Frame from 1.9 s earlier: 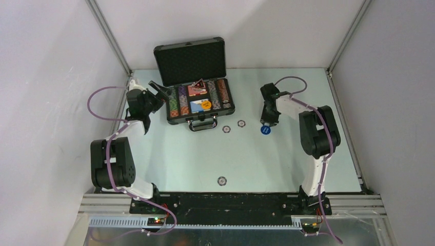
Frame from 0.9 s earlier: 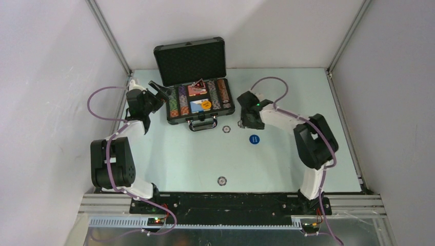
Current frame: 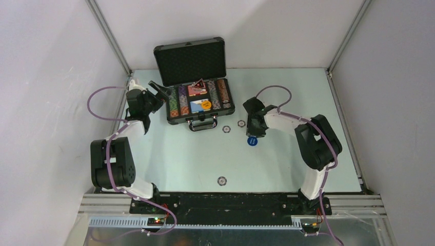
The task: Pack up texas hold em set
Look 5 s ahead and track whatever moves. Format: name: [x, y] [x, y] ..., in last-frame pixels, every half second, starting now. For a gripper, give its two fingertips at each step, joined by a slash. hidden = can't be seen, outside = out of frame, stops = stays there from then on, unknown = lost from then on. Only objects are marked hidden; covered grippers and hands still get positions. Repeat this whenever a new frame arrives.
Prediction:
blue blind button: [252, 141] [250, 149] [250, 149] [249, 149] [243, 146] [234, 144] [227, 141] stops
robot's right gripper: [250, 136]/[256, 137] [240, 142]/[248, 142] [247, 143]/[259, 143] [244, 152]/[255, 151] [239, 146]/[249, 146] [229, 144]/[237, 143] [223, 140]/[232, 139] stops

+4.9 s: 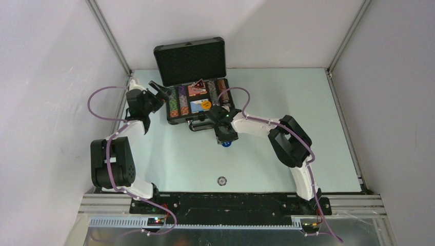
blue blind button: [226, 142] [226, 141] [226, 139] [226, 140] [227, 141] [228, 143] hidden hidden hidden [267, 128] [267, 128]
robot's right gripper: [223, 143]/[231, 141] [221, 139]/[228, 137] [217, 130]/[227, 127] [220, 137]/[231, 135] [222, 137]/[230, 135] [222, 139]/[234, 136] [223, 144]/[234, 141] [224, 143]/[233, 141] [217, 130]/[227, 127] [253, 127]/[266, 127] [260, 125]/[273, 126]

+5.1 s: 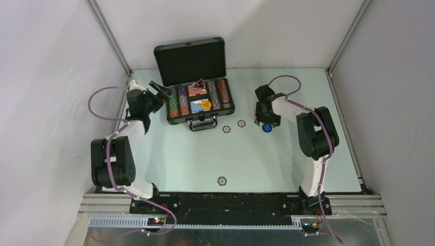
blue blind button: [267, 128] [267, 128] [267, 128] [267, 128] [255, 124] [229, 112] [209, 104] stops
robot's left gripper: [162, 100]/[172, 89] [162, 100]/[172, 89] [162, 100]/[172, 89] [163, 100]/[172, 90] [163, 100]/[172, 90] [163, 100]/[172, 90] [163, 100]/[172, 90] [163, 100]/[172, 90] [163, 100]/[173, 90] [173, 94]/[186, 87] [168, 96]/[182, 88]
robot's right gripper: [261, 125]/[274, 126] [263, 126]/[274, 127] [263, 126]/[273, 127] [264, 126]/[272, 127] [250, 121]/[259, 121] [223, 108]/[232, 107] [203, 103]/[211, 102] [199, 104]/[211, 101] [229, 100]/[242, 100] [238, 117]/[250, 118] [222, 118]/[232, 117]

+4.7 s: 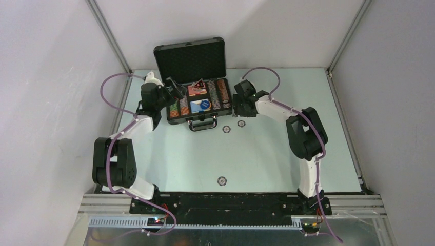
grey poker chip: [241, 124] [241, 124] [241, 124] [241, 124] [242, 133] [243, 155] [243, 162] stops
grey poker chip: [226, 129] [226, 129] [226, 129] [226, 129] [226, 129] [226, 129] [226, 129] [226, 129] [226, 129] [229, 139] [232, 150]
robot's left gripper: [172, 96]/[185, 89] [166, 97]/[178, 88] [167, 97]/[179, 88] [167, 97]/[180, 89] [168, 97]/[180, 89] [168, 97]/[180, 89] [168, 97]/[180, 89] [167, 97]/[179, 89] [165, 97]/[177, 88] stops
robot's right gripper: [235, 116]/[247, 116] [220, 117]/[230, 116] [237, 115]/[248, 115] [239, 117]/[245, 117] [240, 129]/[246, 128] [240, 157]/[247, 155] [224, 120]/[235, 118] [220, 123]/[228, 121] [223, 124]/[229, 123] [228, 145]/[233, 143] [232, 151]/[241, 149]

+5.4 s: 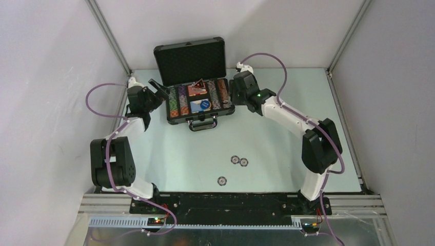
black poker case: [195, 84] [195, 84] [195, 84] [195, 84] [196, 84] [197, 84] [197, 84] [197, 84] [197, 84] [203, 87] [214, 93]
robot's left gripper: [158, 99]/[169, 89] [158, 99]/[168, 89] [158, 98]/[168, 88] [158, 98]/[168, 87] [158, 104]/[166, 93] [158, 105]/[166, 94] [145, 89]/[150, 77] [149, 82]/[150, 69] [162, 79]/[161, 66] [170, 82]/[169, 69] [192, 83]/[193, 70]
robot's right gripper: [229, 99]/[238, 99] [214, 118]/[223, 117] [212, 121]/[220, 120] [211, 119]/[217, 119] [218, 120]/[224, 121] [248, 125]/[248, 125] [250, 114]/[252, 115] [247, 113]/[249, 114] [248, 115]/[250, 115] [262, 110]/[264, 111] [270, 110]/[272, 110]

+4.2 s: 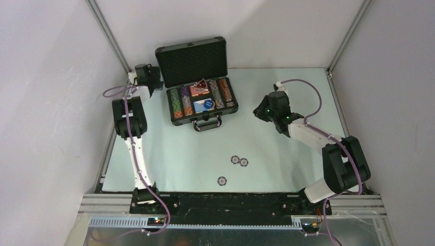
black poker case: [197, 84] [208, 90] [219, 96] [229, 100] [235, 101] [237, 102] [237, 102] [237, 104] [237, 112] [237, 120] [237, 120]
robot's left gripper: [164, 81]/[163, 68] [181, 82]/[181, 69] [197, 85]/[198, 72] [198, 91]/[199, 78] [203, 99]/[206, 86] [208, 67]/[211, 56] [217, 74]/[220, 66] [213, 80]/[216, 74] [211, 87]/[214, 82] [206, 97]/[210, 91] [189, 89]/[195, 80]
robot's right gripper: [254, 111]/[256, 112] [267, 111]/[269, 112] [266, 114]/[267, 115] [274, 111]/[276, 112] [274, 95]/[276, 97] [267, 81]/[269, 85] [263, 81]/[265, 85] [261, 82]/[264, 86] [255, 89]/[257, 92] [269, 94]/[270, 99] [288, 86]/[292, 96]

